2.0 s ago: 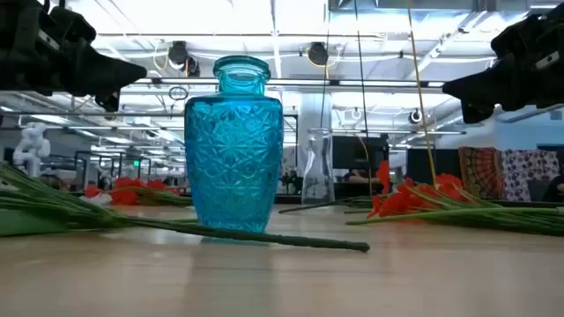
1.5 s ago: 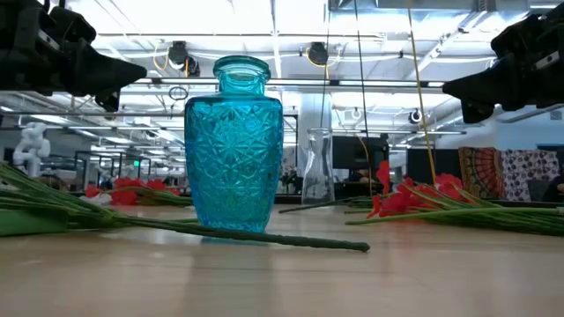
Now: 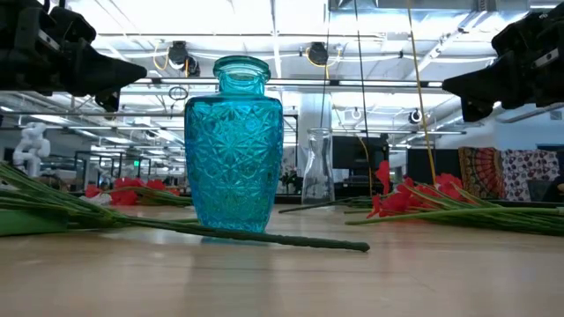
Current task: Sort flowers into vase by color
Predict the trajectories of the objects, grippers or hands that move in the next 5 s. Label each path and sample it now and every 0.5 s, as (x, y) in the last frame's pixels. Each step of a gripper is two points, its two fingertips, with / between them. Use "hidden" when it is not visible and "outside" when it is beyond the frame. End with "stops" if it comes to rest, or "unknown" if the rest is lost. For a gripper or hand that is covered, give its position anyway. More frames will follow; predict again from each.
red flower bunch: (457, 206) (457, 206) (457, 206) (457, 206) (457, 206) (457, 206) (457, 206) (458, 207) (442, 180) (415, 135) (381, 60)
robot's right gripper: (443, 86)/(443, 86) (430, 60)/(430, 60) (407, 84)/(407, 84) (422, 113)/(422, 113) (471, 138)/(471, 138) (478, 156)/(489, 157) (464, 171)/(489, 175) (465, 225)/(488, 221) (469, 239)/(480, 236) (424, 189)/(424, 188) (371, 55)/(371, 55)

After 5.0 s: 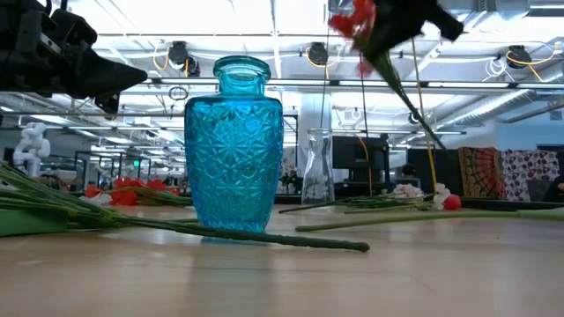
red flower bunch: (381, 60) (372, 46) (364, 46) (352, 39) (341, 53) (330, 75) (321, 90) (312, 106) stops
yellow tulip: (478, 216) (489, 222) stops
robot's right gripper: (371, 55)/(371, 55) (358, 39)/(358, 39) (357, 44)/(357, 44) (346, 25)/(346, 25) (336, 39)/(336, 39) (319, 72)/(320, 73) (312, 89)/(315, 94) (317, 82)/(323, 91) (363, 71)/(370, 81) (422, 58)/(427, 64) (451, 88)/(451, 88)

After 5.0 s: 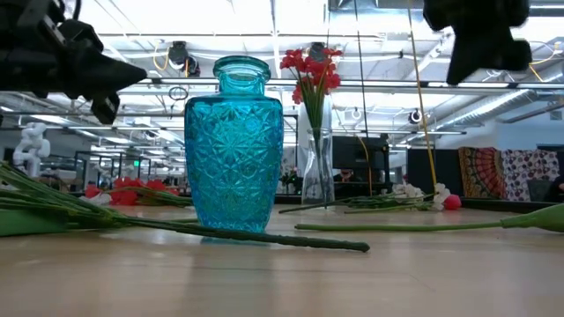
tulip stem with green leaf: (194, 202) (194, 202) (194, 202) (194, 202) (194, 202) (194, 202) (198, 178) (210, 119) (221, 60) (233, 26) (249, 29)
robot's left gripper: (144, 60)/(144, 59) (170, 53)/(170, 53) (218, 69)/(218, 69) (227, 114)/(232, 112) (219, 166)/(229, 163) (215, 183)/(225, 180) (209, 201)/(219, 201) (220, 175)/(221, 175) (235, 47)/(235, 47) outside outside
robot's right gripper: (451, 88)/(451, 88) (457, 128)/(457, 128) (448, 120)/(448, 120) (450, 123)/(450, 123) (460, 129)/(460, 129) (460, 128)/(460, 128) (458, 127)/(458, 127) stops

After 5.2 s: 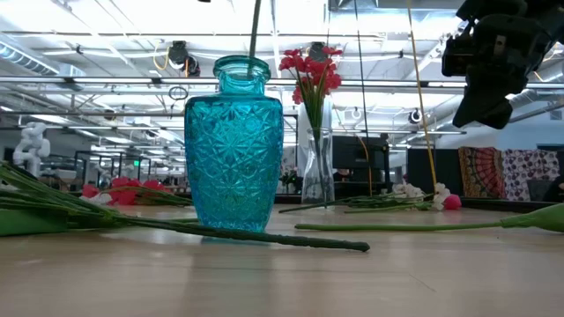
tulip stem with green leaf: (255, 31) (246, 37) (256, 69) (255, 75) (254, 76) (253, 78) (252, 79) (242, 76) stops
robot's left gripper: outside outside outside (293, 9)/outside outside outside (290, 15)/outside outside outside outside outside
robot's right gripper: (455, 124)/(455, 124) (455, 124)/(455, 124) (446, 117)/(446, 117) (446, 117)/(446, 117) (442, 113)/(442, 113) (429, 92)/(429, 92) (430, 93)/(430, 93) (430, 93)/(430, 93) (430, 93)/(430, 93) (433, 96)/(433, 96) (430, 99)/(430, 99)

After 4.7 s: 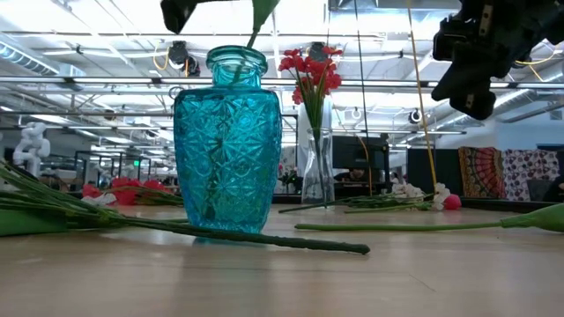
robot's left gripper: outside (194, 31)/(199, 19) (148, 77)/(152, 73) (125, 106)/(130, 103) (125, 107)/(131, 103) (151, 90)/(157, 83) (158, 84)/(164, 77) (159, 85)/(166, 78) (160, 84)/(165, 78) (158, 86)/(163, 80) (156, 87)/(161, 82)
robot's right gripper: (433, 97)/(433, 97) (427, 101)/(427, 101) (425, 116)/(425, 116) (456, 127)/(456, 127) (441, 142)/(441, 142) (465, 154)/(465, 154) (486, 149)/(486, 149) (529, 148)/(529, 148) outside (555, 190)/outside (512, 191)/outside

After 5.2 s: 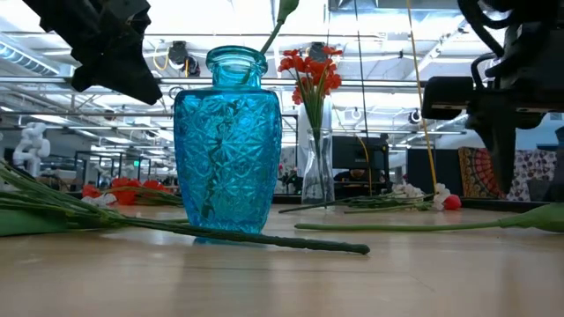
yellow tulip: (489, 222) (489, 222) (494, 221) (499, 220) (504, 218) (485, 216) (476, 152) (487, 73) (548, 15) hidden (232, 32)
robot's left gripper: (156, 87)/(161, 82) (156, 87)/(161, 81) (155, 88)/(160, 82) (155, 88)/(160, 82) (155, 88)/(160, 82) (154, 88)/(157, 83) (149, 89)/(149, 84) (149, 89)/(149, 84) (150, 88)/(150, 83) (149, 87)/(150, 81) (146, 87)/(145, 81)
robot's right gripper: (509, 192)/(558, 199) (523, 212)/outside (501, 223)/(547, 229) (495, 232)/(534, 237) (517, 235)/(519, 235) (508, 236)/(508, 236) (506, 212)/(506, 212) (473, 69)/(473, 69) outside outside outside

